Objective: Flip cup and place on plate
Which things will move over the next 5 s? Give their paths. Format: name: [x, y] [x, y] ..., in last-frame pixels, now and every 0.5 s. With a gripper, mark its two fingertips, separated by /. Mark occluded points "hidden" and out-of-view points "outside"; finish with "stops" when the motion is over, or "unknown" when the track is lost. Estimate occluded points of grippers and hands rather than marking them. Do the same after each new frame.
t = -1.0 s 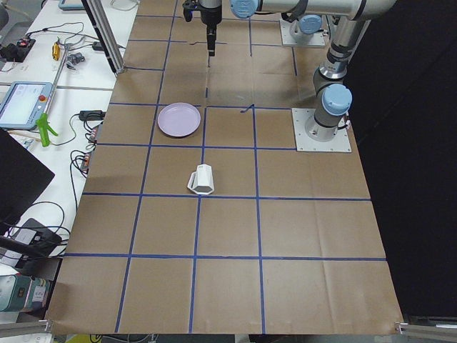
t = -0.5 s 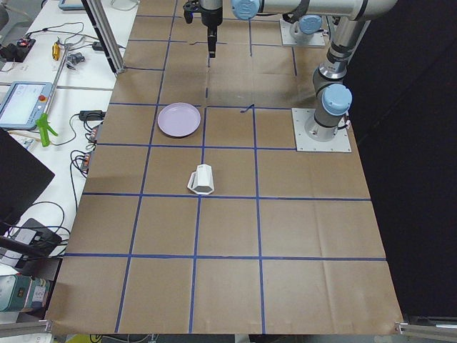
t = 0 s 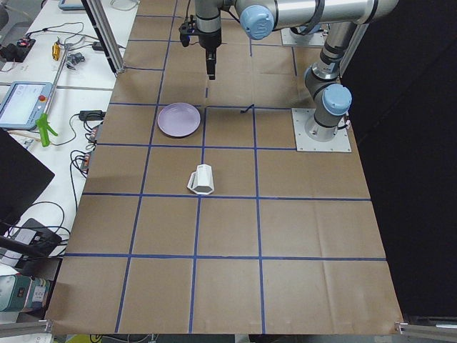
white faceted cup: [202, 180] [202, 180] [202, 180] [202, 180] [202, 180] [202, 180] [202, 180] [202, 179] [197, 164] [189, 143] [182, 122]
black two-finger gripper: [212, 79]/[211, 72] [215, 111]/[214, 103] [219, 155]/[218, 145] [214, 184]/[213, 174] [210, 188]/[210, 178] [206, 189]/[206, 178] [203, 189]/[203, 179] [203, 186]/[203, 179] [198, 168]/[197, 163] [191, 145]/[190, 141] [184, 122]/[182, 119]

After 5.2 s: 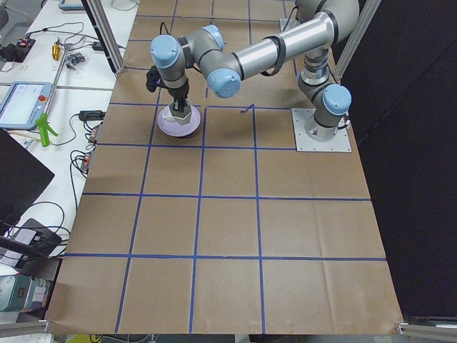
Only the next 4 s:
black two-finger gripper: [181, 114]/[179, 110] [180, 112]/[178, 108] [180, 110]/[177, 107] [179, 108]/[176, 105] [179, 103]/[175, 100] [179, 98]/[175, 93] [182, 90]/[176, 85] [198, 68]/[194, 62] [208, 54]/[205, 47]

